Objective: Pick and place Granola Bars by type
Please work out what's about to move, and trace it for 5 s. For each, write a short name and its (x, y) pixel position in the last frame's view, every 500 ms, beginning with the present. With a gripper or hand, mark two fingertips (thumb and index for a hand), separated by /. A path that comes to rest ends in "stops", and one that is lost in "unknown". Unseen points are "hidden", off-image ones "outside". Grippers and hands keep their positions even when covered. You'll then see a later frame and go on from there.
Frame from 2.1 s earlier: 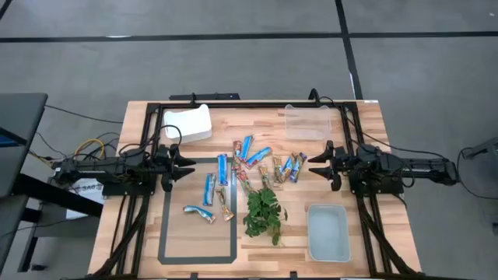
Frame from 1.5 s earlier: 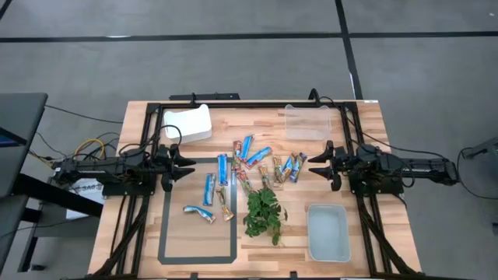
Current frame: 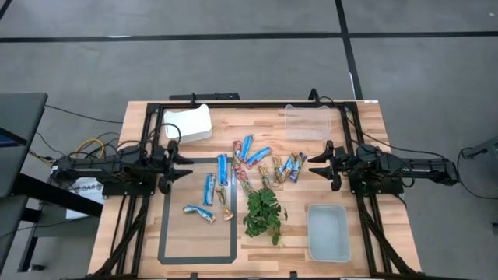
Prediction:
blue and silver granola bar: (199, 213) (199, 213) (199, 213) (199, 213) (200, 213) (201, 212) (218, 214) (221, 222) stops
robot's left gripper: (195, 163)/(193, 170) (205, 176)/(203, 184) (194, 205)/(189, 212) (201, 208)/(197, 215) (200, 209)/(196, 215) (199, 211)/(198, 213) (217, 210)/(216, 213) (228, 202)/(227, 205) (220, 214)/(218, 218) (218, 219)/(213, 228) (223, 216)/(219, 224)

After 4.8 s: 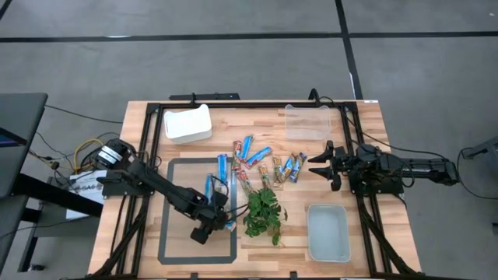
blue and silver granola bar: (223, 222) (223, 217) (225, 207) (227, 197) (227, 142) (201, 112) (187, 119) (190, 128) (194, 130) hidden hidden
robot's left gripper: (222, 218)/(218, 227) (221, 221)/(220, 222) (226, 226)/(226, 226) (232, 199)/(232, 200) (235, 142)/(235, 142) (200, 108)/(200, 109) (186, 121)/(186, 121) (187, 121)/(189, 124) (192, 118)/(197, 123) (223, 134)/(223, 141) (222, 173)/(217, 180)

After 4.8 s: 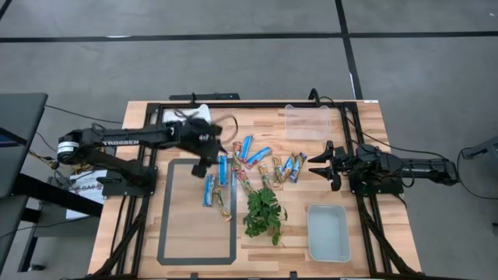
gold granola bar: (223, 205) (223, 205) (223, 205) (224, 205) (225, 205) (233, 198) (245, 161) (244, 128) hidden (190, 119) (189, 120)
robot's left gripper: (228, 155)/(225, 163) (220, 189)/(214, 195) (224, 200)/(217, 204) (226, 202)/(219, 207) (222, 206)/(222, 206) (232, 203)/(232, 204) (247, 163)/(247, 164) (224, 117)/(224, 117) (192, 121)/(192, 121) (190, 120)/(190, 120) (189, 116)/(191, 120)

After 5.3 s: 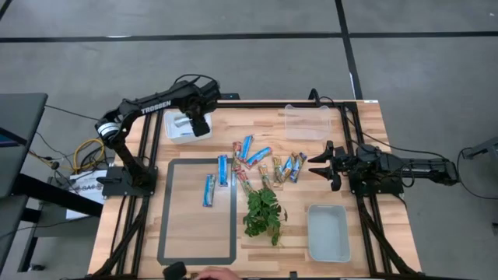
blue and silver granola bar: (209, 190) (209, 190) (209, 190) (209, 190) (209, 190) (209, 190) (209, 190) (209, 190) (209, 190) (228, 180) (237, 168)
robot's left gripper: (195, 115)/(197, 121) (237, 130)/(235, 135) (236, 159)/(236, 164) (218, 166)/(221, 171) (204, 182)/(209, 185) (207, 187)/(215, 191) (203, 186)/(212, 191) (207, 191)/(215, 196) (210, 191)/(212, 193) (226, 187)/(227, 189) (244, 163)/(244, 165)

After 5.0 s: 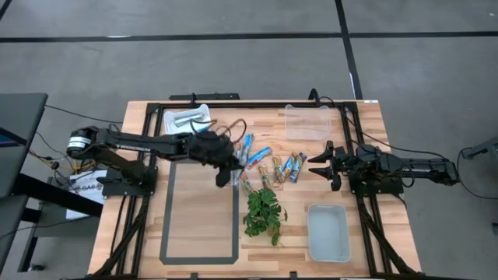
blue and silver granola bar: (237, 168) (243, 140) (262, 106) (288, 90) (300, 104) (301, 106) (304, 114) (306, 121) stops
human hand: outside outside (240, 278)/(247, 275) (249, 278)/(263, 271) (262, 276)/(286, 272) (269, 278)/(285, 272) (273, 278)/(285, 272) (275, 278)/(280, 276) outside outside outside
robot's left gripper: (244, 163)/(244, 165) (246, 143)/(247, 145) (263, 106)/(263, 108) (290, 93)/(290, 95) (301, 106)/(301, 108) (301, 107)/(302, 109) (301, 102)/(302, 112) (293, 103)/(295, 113) (277, 114)/(278, 123) (247, 136)/(250, 144) (219, 161)/(224, 167)

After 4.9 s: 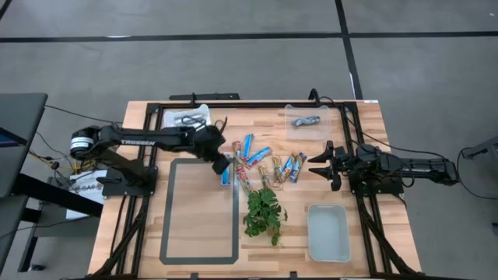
bright blue granola bar: (225, 170) (225, 170) (225, 170) (228, 169) (232, 168) (238, 160) (249, 139) (260, 118) (272, 106) (286, 107) (297, 108)
robot's left gripper: (223, 156)/(228, 162) (214, 166)/(220, 170) (223, 171)/(230, 173) (221, 172)/(228, 174) (226, 173)/(227, 174) (244, 169)/(245, 170) (255, 148)/(255, 149) (257, 121)/(258, 122) (277, 102)/(277, 102) (291, 103)/(291, 104) (296, 113)/(296, 114)

